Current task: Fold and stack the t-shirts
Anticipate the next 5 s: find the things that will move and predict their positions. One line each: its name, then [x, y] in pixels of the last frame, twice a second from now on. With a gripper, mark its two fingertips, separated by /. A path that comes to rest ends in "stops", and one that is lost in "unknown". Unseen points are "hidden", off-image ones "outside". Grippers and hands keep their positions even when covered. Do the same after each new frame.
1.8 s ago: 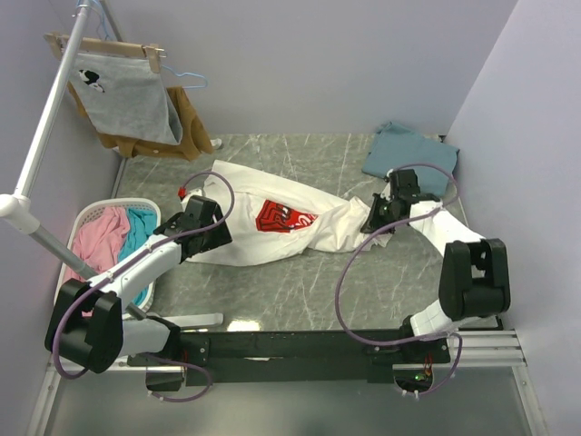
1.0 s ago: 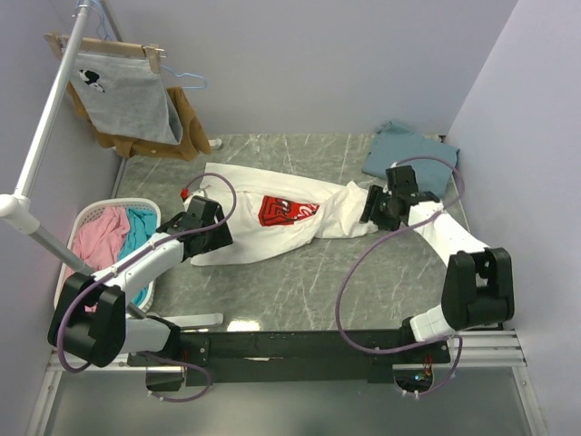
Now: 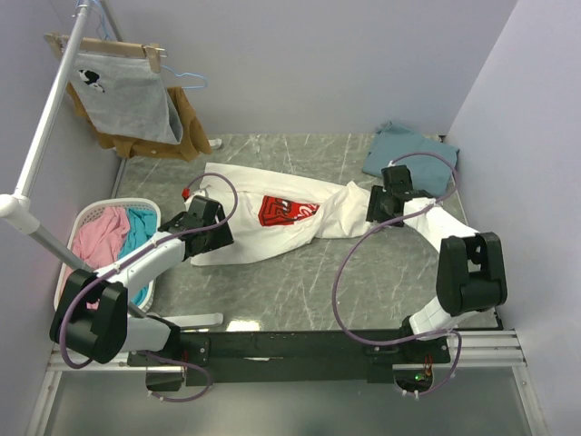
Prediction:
white t-shirt with red logo: [275, 213] [275, 213] [277, 215] [286, 221] [294, 229] [296, 233] [296, 233] [296, 233] [297, 233] [302, 228] [304, 224]
robot's left gripper: [206, 247]/[229, 239] [206, 248]/[229, 240] [208, 248]/[230, 241] [211, 247]/[233, 240] [210, 248]/[232, 242] [216, 200]/[240, 193] [240, 197]/[261, 194] [244, 197]/[263, 193] [242, 203]/[261, 199] [234, 200]/[254, 196] [211, 202]/[233, 196]
robot's right gripper: [371, 219]/[388, 222] [374, 220]/[374, 220] [361, 226]/[361, 226] [364, 248]/[364, 248] [373, 278]/[379, 283] [367, 211]/[379, 217] [388, 204]/[398, 210] [386, 204]/[396, 210] [386, 203]/[386, 203] [381, 149]/[381, 149] [381, 170]/[393, 177]

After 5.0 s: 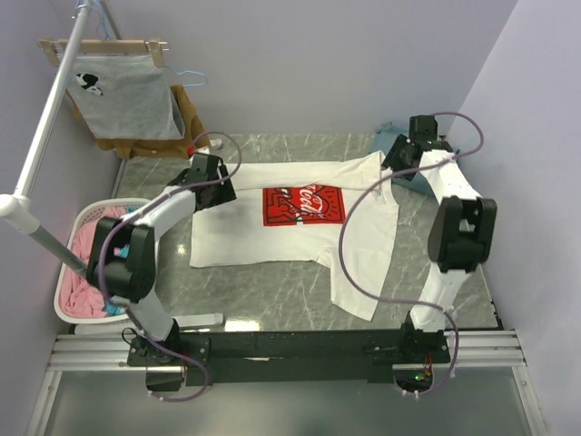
white t-shirt with red logo: [304, 223] [304, 223] [304, 223] [304, 223] [304, 223] [303, 221] [302, 217] [301, 213] [298, 207] [297, 203] [297, 200]
robot's left gripper: [209, 203]/[231, 196] [199, 261]/[219, 249] [187, 272]/[207, 256] [197, 260]/[197, 260] [199, 260]/[199, 260] [199, 260]/[199, 260] [196, 252]/[196, 252] [186, 241]/[186, 241] [196, 229]/[196, 229] [196, 225]/[196, 225] [193, 217]/[201, 212]
robot's right gripper: [382, 169]/[394, 176] [371, 235]/[385, 242] [359, 262]/[373, 269] [358, 292]/[371, 300] [362, 309]/[376, 317] [368, 312]/[370, 313] [373, 267]/[373, 267] [391, 246]/[391, 246] [387, 206]/[387, 206] [397, 192]/[397, 192] [383, 184]/[385, 185]

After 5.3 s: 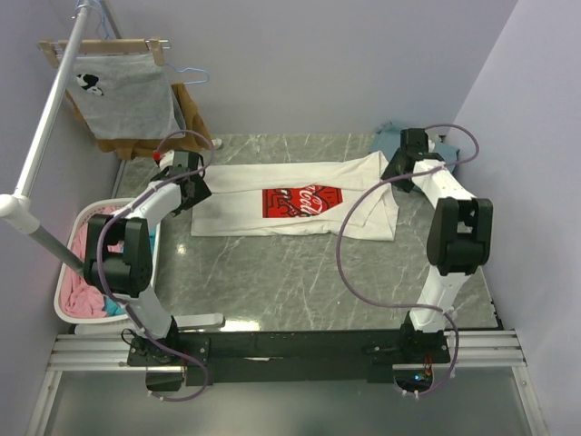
robot's left gripper: [180, 210]/[201, 197] [191, 213]/[213, 201] [194, 216]/[216, 204] [194, 216]/[216, 204] [195, 220]/[217, 209] [200, 216]/[222, 205] [217, 181]/[238, 172] [197, 226]/[219, 213] [194, 236]/[213, 222] [199, 232]/[209, 224] [202, 226]/[202, 226]
robot's right gripper: [386, 182]/[397, 188] [362, 216]/[371, 222] [357, 217]/[366, 223] [360, 219]/[360, 219] [351, 167]/[351, 168] [344, 175]/[360, 184] [340, 187]/[358, 195] [325, 204]/[342, 210] [326, 207]/[343, 213] stops

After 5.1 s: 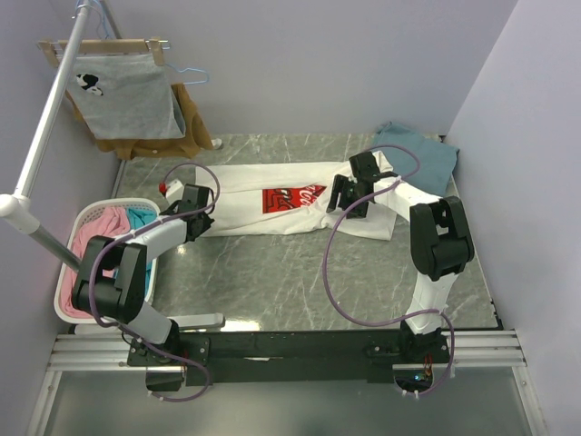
robot's left gripper: [201, 225]/[201, 225] [193, 202]/[193, 202] [187, 208]/[205, 194] [188, 209]/[206, 194] [202, 219]/[221, 205] [203, 211]/[221, 197] [203, 193]/[221, 180] [212, 185]/[230, 172] [220, 194]/[240, 186] [208, 202]/[230, 195] [207, 217]/[230, 208]
robot's right gripper: [328, 211]/[346, 216] [330, 213]/[348, 218] [333, 218]/[352, 222] [333, 218]/[351, 223] [333, 219]/[352, 224] [333, 219]/[352, 224] [333, 219]/[351, 224] [345, 214]/[363, 220] [347, 202]/[366, 208] [368, 211]/[388, 215] [364, 223]/[384, 226]

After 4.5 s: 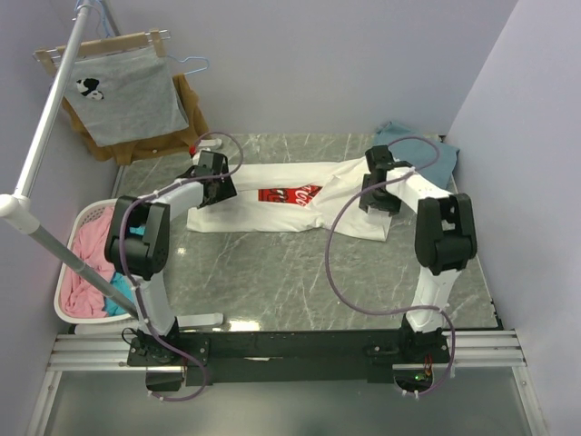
white t-shirt with red logo: [295, 197] [295, 197] [295, 197] [295, 197] [296, 198] [297, 200] [298, 201] [298, 201] [298, 201] [297, 211] [293, 228]
robot's left gripper: [208, 201]/[230, 194] [206, 222]/[229, 213] [204, 232]/[227, 222] [199, 233]/[218, 224] [202, 228]/[202, 228] [201, 228]/[201, 228] [195, 232]/[217, 222] [215, 185]/[239, 176] [223, 198]/[244, 190] [233, 235]/[254, 229] [269, 284]/[290, 285]
robot's right gripper: [368, 211]/[388, 214] [364, 227]/[385, 231] [371, 230]/[387, 234] [371, 233]/[380, 236] [375, 234]/[375, 234] [388, 237]/[388, 237] [389, 222]/[411, 230] [364, 197]/[383, 205] [347, 197]/[366, 203] [327, 196]/[347, 197] [305, 177]/[326, 176]

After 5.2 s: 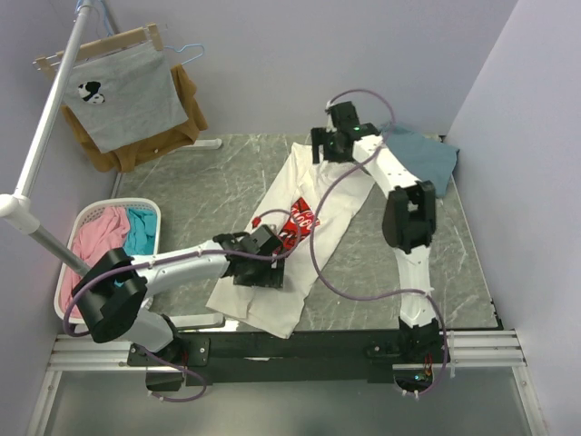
white t-shirt with red logo: [291, 236] [288, 239] [286, 241] [284, 233] [281, 220] [283, 219] [288, 217] stops
robot's left gripper: [253, 284]/[280, 286] [292, 180]/[317, 183] [317, 195]/[335, 199] [298, 170]/[316, 170] [292, 163]/[310, 161] [291, 163]/[309, 161] [289, 162]/[307, 161] [281, 149]/[302, 147] [241, 219]/[264, 214] [248, 218]/[271, 215] [256, 233]/[278, 230]
robot's right gripper: [315, 162]/[337, 161] [354, 160]/[381, 164] [342, 214]/[366, 219] [290, 253]/[311, 252] [274, 285]/[296, 281] [288, 284]/[301, 280] [307, 281]/[321, 280] [315, 275]/[340, 271] [298, 280]/[315, 275] [293, 296]/[308, 290] [295, 294]/[303, 291]

